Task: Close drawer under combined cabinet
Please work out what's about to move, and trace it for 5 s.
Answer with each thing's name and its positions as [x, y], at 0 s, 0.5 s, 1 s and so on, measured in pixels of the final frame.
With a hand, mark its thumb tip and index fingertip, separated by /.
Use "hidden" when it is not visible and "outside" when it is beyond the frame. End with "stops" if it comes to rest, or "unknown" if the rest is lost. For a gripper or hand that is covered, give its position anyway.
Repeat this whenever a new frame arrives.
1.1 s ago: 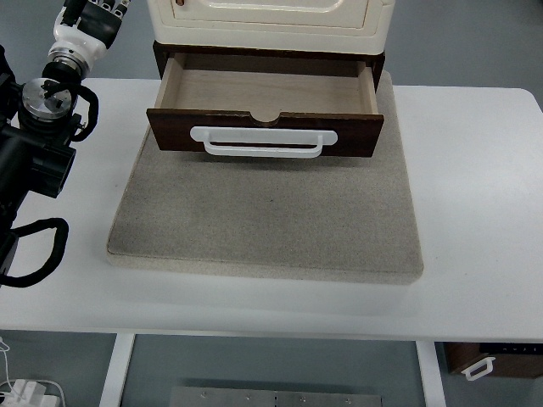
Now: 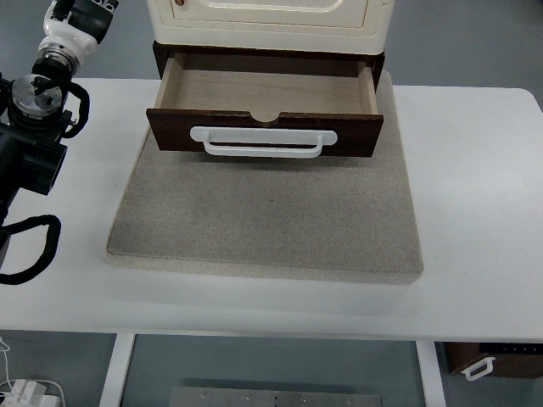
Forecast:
dark wooden drawer with white handle: [266, 109] [266, 109] [266, 109] [266, 109] [266, 109] [266, 109] [266, 109] [266, 109] [266, 109] [264, 101] [264, 94]
black and white robot hand: [68, 0]/[81, 0] outside outside outside [305, 14]/[314, 0] [315, 254]/[394, 165] [263, 282]/[328, 226] [271, 258]/[330, 206] [272, 244]/[328, 193] [275, 227]/[325, 177] [273, 206]/[318, 154]

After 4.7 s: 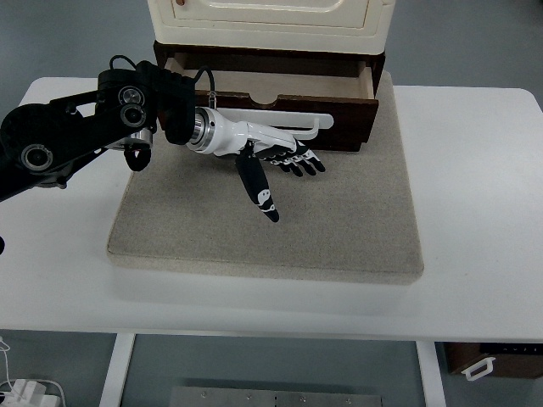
dark wooden drawer with white handle: [264, 98] [265, 91] [266, 84] [266, 80] stops
black and white robot hand: [277, 220]/[324, 170] [271, 197]/[314, 143] [266, 174]/[305, 116] [278, 150]/[318, 86] [317, 126]/[367, 50] [339, 112]/[395, 29] outside outside outside outside [81, 0]/[90, 0]

